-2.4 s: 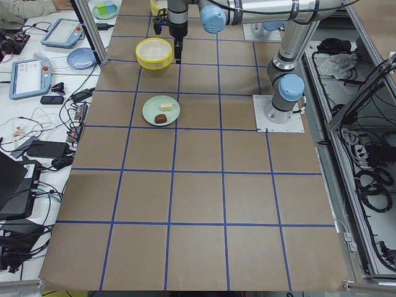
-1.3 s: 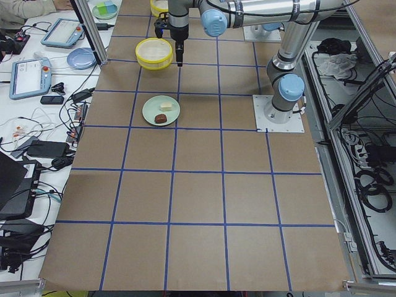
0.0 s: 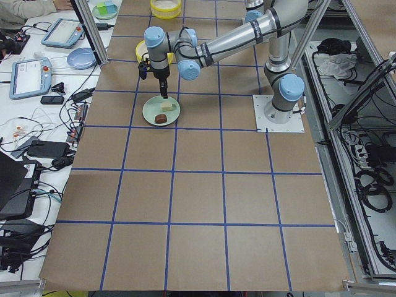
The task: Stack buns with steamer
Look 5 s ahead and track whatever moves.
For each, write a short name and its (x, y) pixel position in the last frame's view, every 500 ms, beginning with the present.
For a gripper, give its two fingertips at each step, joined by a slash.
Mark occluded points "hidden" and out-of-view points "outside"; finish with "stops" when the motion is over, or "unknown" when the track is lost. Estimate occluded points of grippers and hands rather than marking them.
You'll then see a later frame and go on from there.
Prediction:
pale yellow bun: (166, 106) (166, 106) (166, 106) (160, 92) (153, 72) (147, 56) (148, 56) (149, 55) (150, 54) hidden hidden
yellow steamer tier: (166, 6) (166, 6) (166, 6) (167, 6) (169, 5) (170, 5) (167, 3) (164, 2) (162, 5) (159, 17) (156, 29)
robot's left gripper: (166, 98)/(165, 85) (166, 108)/(165, 95) (166, 113)/(165, 101) (156, 106)/(156, 103) (141, 81)/(140, 79) (142, 55)/(141, 53) (151, 50)/(150, 48) (154, 55)/(151, 47) (154, 55)/(148, 42) (151, 60)/(146, 46) (153, 90)/(152, 77)
robot's right gripper: outside outside outside outside outside outside outside outside outside (163, 5)/(163, 4) (161, 22)/(161, 21)

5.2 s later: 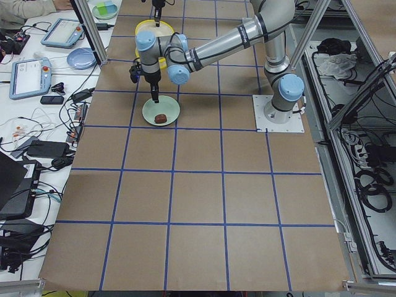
brown bun: (161, 118) (161, 118) (161, 118) (161, 118) (161, 118) (160, 117) (153, 112) (154, 103) (156, 92) (158, 81) (160, 79)
yellow steamer tier: (155, 34) (153, 35) (152, 37) (151, 39) (151, 40) (151, 41) (150, 40) (151, 41) (152, 42) stops
robot's left gripper: (157, 101)/(157, 89) (163, 116)/(164, 104) (165, 122)/(165, 110) (162, 123)/(162, 111) (162, 122)/(162, 111) (162, 120)/(162, 116) (156, 114)/(156, 112) (153, 103)/(153, 101) (158, 83)/(158, 82) (162, 80)/(161, 79) (163, 81)/(163, 80)

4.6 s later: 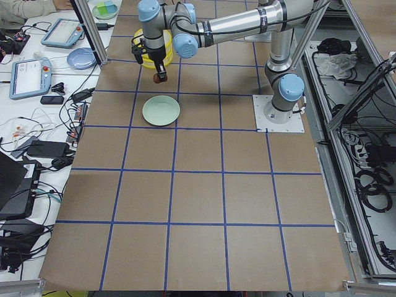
brown bun: (159, 78) (160, 79) (160, 80) (158, 74) (150, 58) (145, 45) (148, 41) (151, 36) (152, 40) (153, 43) (153, 43)
robot's left gripper: (162, 80)/(162, 79) (164, 81)/(163, 80) (164, 83)/(163, 82) (164, 82)/(163, 81) (154, 69)/(153, 67) (147, 46)/(146, 44) (146, 37)/(145, 36) (151, 37)/(150, 35) (155, 39)/(149, 30) (152, 39)/(144, 24) (153, 52)/(151, 37)
robot's right gripper: (159, 33)/(159, 32) (159, 33)/(160, 32) (157, 33)/(159, 29) (158, 17)/(161, 12) outside outside outside stops

